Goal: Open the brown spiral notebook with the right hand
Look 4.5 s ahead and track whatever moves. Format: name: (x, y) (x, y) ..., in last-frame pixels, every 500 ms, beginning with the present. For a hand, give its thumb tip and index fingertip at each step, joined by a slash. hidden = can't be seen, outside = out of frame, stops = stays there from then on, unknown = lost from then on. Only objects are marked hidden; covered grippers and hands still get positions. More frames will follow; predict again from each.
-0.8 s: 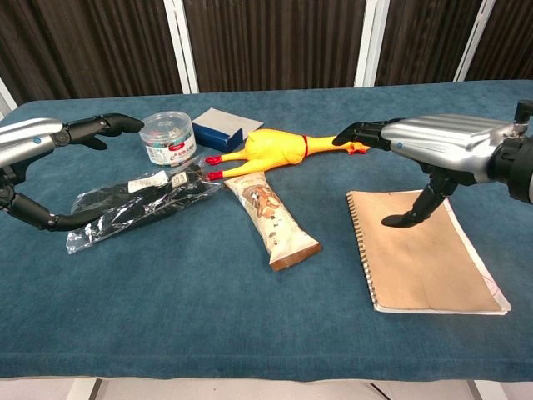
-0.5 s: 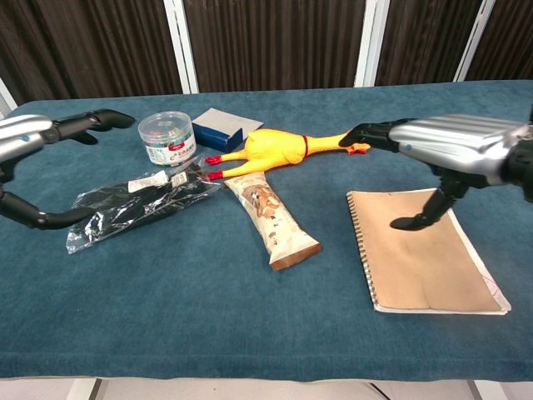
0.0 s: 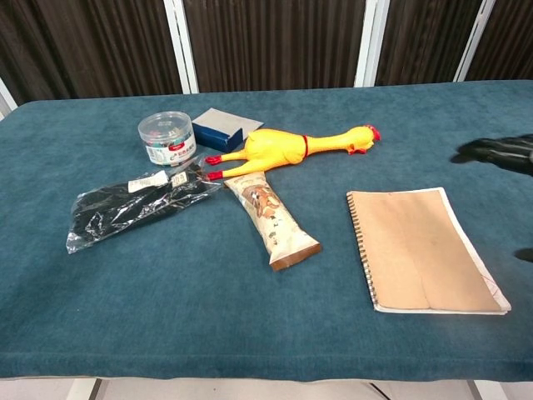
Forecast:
brown spiral notebook: (419, 252) (419, 252) (417, 250) (412, 246) (396, 233) (392, 225) (370, 229) (350, 230) stops
right robot hand: (515, 254)/(452, 160) (531, 306)/(479, 238) (508, 309)/(459, 244) (485, 304)/(442, 244) (463, 269)/(424, 214) (411, 238)/(366, 188) (309, 230)/(265, 177) (262, 240)/(209, 181) (298, 209)/(236, 125) (531, 196)/(501, 112)

